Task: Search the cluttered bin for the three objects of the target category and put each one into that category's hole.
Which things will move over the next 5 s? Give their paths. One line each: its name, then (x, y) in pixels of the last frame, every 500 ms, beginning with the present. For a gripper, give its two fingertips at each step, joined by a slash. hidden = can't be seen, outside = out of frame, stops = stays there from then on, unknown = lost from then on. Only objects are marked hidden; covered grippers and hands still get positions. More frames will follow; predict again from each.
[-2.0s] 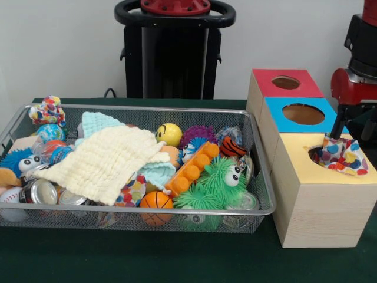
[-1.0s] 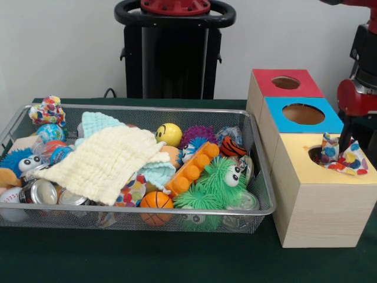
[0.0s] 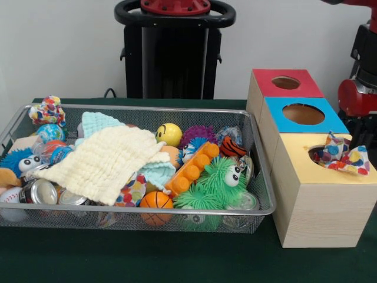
crumpled polka-dot paper: (343, 155) (342, 155) (338, 153) (336, 152) (336, 152) (336, 153) (336, 153) (336, 153) stops
gripper: (356, 150)/(356, 150) (354, 150)/(354, 150) (338, 144)/(338, 144) (329, 140)/(329, 140) (328, 141)/(328, 141) (329, 141)/(329, 141) (329, 142)/(329, 142) stops

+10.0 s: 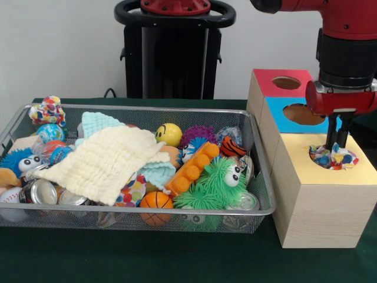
gripper: (332, 149)/(332, 149) (332, 149)/(332, 149) (332, 149)/(332, 149) (333, 150)/(333, 150) (333, 150)/(333, 150) (333, 151)/(333, 151) (334, 151)/(334, 151) (334, 152)/(334, 152) (337, 163)/(337, 163) (320, 202)/(320, 202) (322, 202)/(321, 202)

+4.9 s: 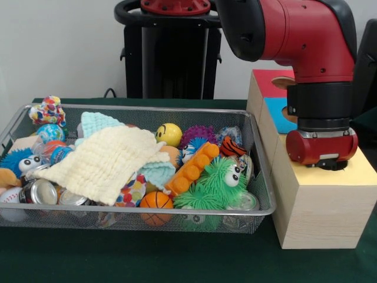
gripper: (321, 202)/(321, 202) (322, 201)/(321, 202) (322, 201)/(321, 201) (322, 201)/(321, 201) (326, 195)/(320, 196) (330, 186)/(315, 188) (329, 181)/(314, 183) (329, 171)/(313, 173) (330, 161)/(314, 162) (330, 150)/(312, 152) (316, 129)/(294, 130)

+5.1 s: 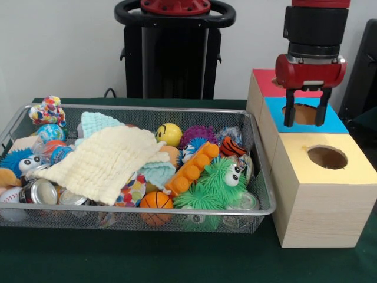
gripper: (314, 126)/(292, 128) (302, 116)/(280, 116) (291, 112)/(269, 113) (272, 108)/(249, 109) (251, 108)/(227, 109) (224, 109)/(201, 110) (246, 116)/(224, 118) (262, 114)/(241, 117) (243, 112)/(220, 114) (236, 122)/(213, 124) (227, 139)/(204, 142)

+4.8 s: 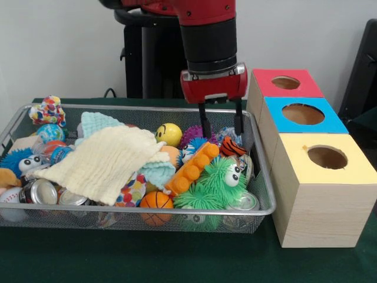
pale yellow cloth: (105, 163) (105, 163) (105, 163) (105, 163) (105, 163) (105, 163) (104, 163) (105, 163) (110, 164) (112, 165) (123, 161)
gripper: (234, 133)/(211, 136) (223, 132)/(199, 135) (218, 127)/(194, 129) (227, 136)/(206, 137) (198, 147)/(180, 147) (159, 146)/(140, 144) (132, 155)/(111, 152) (117, 168)/(95, 167) (122, 177)/(108, 176) (119, 179)/(119, 179) (124, 172)/(124, 172)

